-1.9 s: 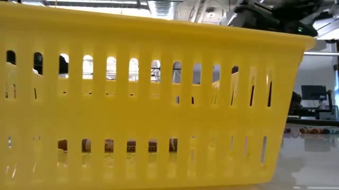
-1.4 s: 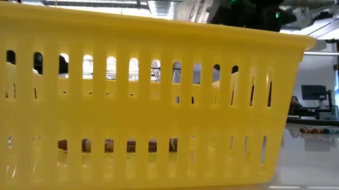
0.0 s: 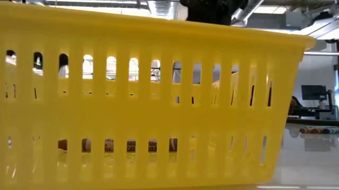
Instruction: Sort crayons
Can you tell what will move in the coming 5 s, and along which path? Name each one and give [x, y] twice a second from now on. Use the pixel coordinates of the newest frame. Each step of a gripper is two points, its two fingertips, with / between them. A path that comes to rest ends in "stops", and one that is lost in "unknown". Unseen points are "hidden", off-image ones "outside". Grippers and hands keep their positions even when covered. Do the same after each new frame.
left gripper: [56, 63]/[71, 61] [73, 31]/[89, 31] [102, 30]/[118, 27] [108, 34]/[121, 31] [106, 32]/[119, 31] [91, 39]/[106, 37] [82, 60]/[97, 57] [88, 90]/[104, 88] [94, 104]/[110, 101] [95, 100]/[111, 98] [93, 85]/[109, 82]
right gripper: [185, 47]/[201, 50] [140, 29]/[154, 32] outside outside outside outside [140, 37]/[154, 40] [148, 42]/[162, 45] [154, 43]/[167, 46] [161, 55]/[175, 58] [152, 91]/[168, 94]

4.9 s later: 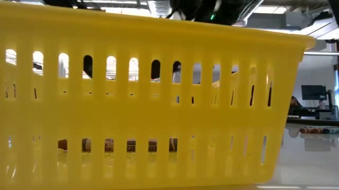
left gripper: [93, 84]/[109, 82] [96, 86]/[112, 83] [106, 91]/[122, 89] [127, 103]/[142, 100] [139, 113]/[155, 110] [141, 116]/[156, 113] stops
right gripper: [151, 87]/[167, 90] [158, 107]/[173, 110] [165, 109]/[181, 112] [186, 82]/[201, 85] [215, 59]/[228, 62] [218, 52]/[231, 55] [212, 50]/[225, 53] [209, 50]/[222, 53] [209, 51]/[222, 53] [209, 57]/[222, 59] [218, 69]/[231, 71]

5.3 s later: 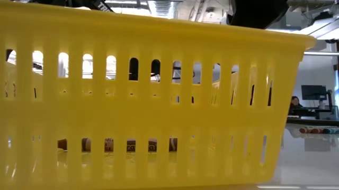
left gripper: [143, 116]/[156, 113] [143, 116]/[156, 113] [137, 111]/[150, 108] [127, 102]/[140, 99] [118, 95]/[131, 93] [111, 98]/[124, 95] [105, 100]/[118, 97] [112, 83]/[125, 81] [108, 62]/[121, 60] [100, 54]/[113, 51] [95, 50]/[109, 47]
right gripper: [220, 69]/[233, 71] [220, 69]/[233, 71] [220, 67]/[233, 69] [220, 63]/[233, 66] [221, 62]/[235, 64] [229, 66]/[242, 69] [237, 70]/[250, 73] [219, 90]/[235, 93] [198, 103]/[213, 106] [187, 115]/[203, 116] [183, 123]/[197, 124]

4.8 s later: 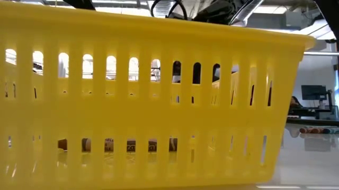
left gripper: [95, 50]/[109, 47] [95, 50]/[109, 47] [95, 50]/[108, 47] [90, 49]/[103, 47] [83, 46]/[97, 43] [82, 40]/[97, 37] [92, 41]/[108, 38] [102, 47]/[118, 44] [116, 65]/[132, 62] [128, 96]/[144, 93] [135, 111]/[151, 109]
right gripper: [183, 121]/[199, 122] [183, 124]/[196, 125] [183, 122]/[193, 123] [181, 102]/[191, 104] [188, 71]/[199, 74] outside outside outside outside outside outside

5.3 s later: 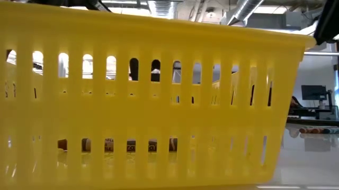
left gripper: [143, 116]/[159, 113] [146, 119]/[159, 116] [146, 119]/[159, 116] [146, 119]/[159, 116] [148, 119]/[161, 116] [146, 119]/[159, 116] [143, 119]/[157, 116] [140, 119]/[154, 116] [140, 120]/[154, 117] [140, 121]/[154, 119] [130, 113]/[143, 111]

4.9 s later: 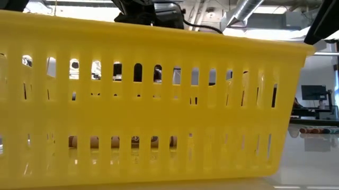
left gripper: [132, 116]/[146, 113] [119, 103]/[132, 100] [103, 101]/[116, 98] [94, 105]/[107, 102] [93, 106]/[106, 103] [95, 91]/[108, 88] [98, 67]/[111, 65] [97, 53]/[111, 50] [105, 53]/[119, 50] [103, 54]/[116, 51] [100, 55]/[113, 52]
right gripper: outside outside outside [275, 66]/[286, 69] [275, 66]/[285, 69] [262, 68]/[274, 71] [232, 75]/[246, 78] [180, 90]/[193, 93] [169, 103]/[182, 106] [165, 104]/[179, 107] [162, 105]/[175, 107]

